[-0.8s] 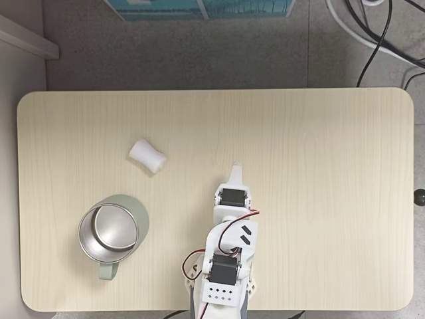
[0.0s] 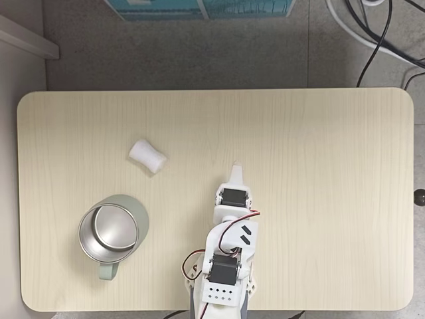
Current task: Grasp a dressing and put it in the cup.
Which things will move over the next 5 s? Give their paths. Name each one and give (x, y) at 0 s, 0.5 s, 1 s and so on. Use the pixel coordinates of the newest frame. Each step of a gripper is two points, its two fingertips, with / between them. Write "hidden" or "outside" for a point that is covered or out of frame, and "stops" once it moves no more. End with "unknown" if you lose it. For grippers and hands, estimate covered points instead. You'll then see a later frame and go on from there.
white gauze dressing roll: (147, 156) (147, 156) (147, 156) (147, 156) (147, 156) (147, 156) hidden hidden hidden hidden (135, 165)
white robot gripper: (237, 164)/(237, 161) (239, 165)/(239, 165) (240, 166)/(240, 169) (203, 154)/(209, 157) (173, 167)/(188, 164) (148, 170)/(170, 161) (138, 164)/(161, 149) (139, 164)/(158, 148) (141, 162)/(154, 148) (131, 158)/(142, 145) (129, 169)/(140, 159)

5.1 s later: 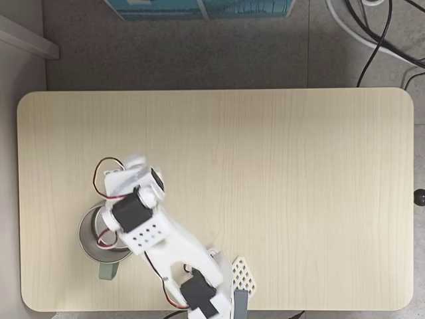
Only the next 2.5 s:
white gauze dressing roll: (135, 165) (117, 192) (99, 219) (97, 227) (101, 227) (112, 225)
white robot gripper: (129, 171)/(141, 163) (112, 199)/(123, 189) (96, 226)/(105, 215) (93, 235)/(103, 223) (98, 234)/(107, 223) (97, 241)/(113, 229)

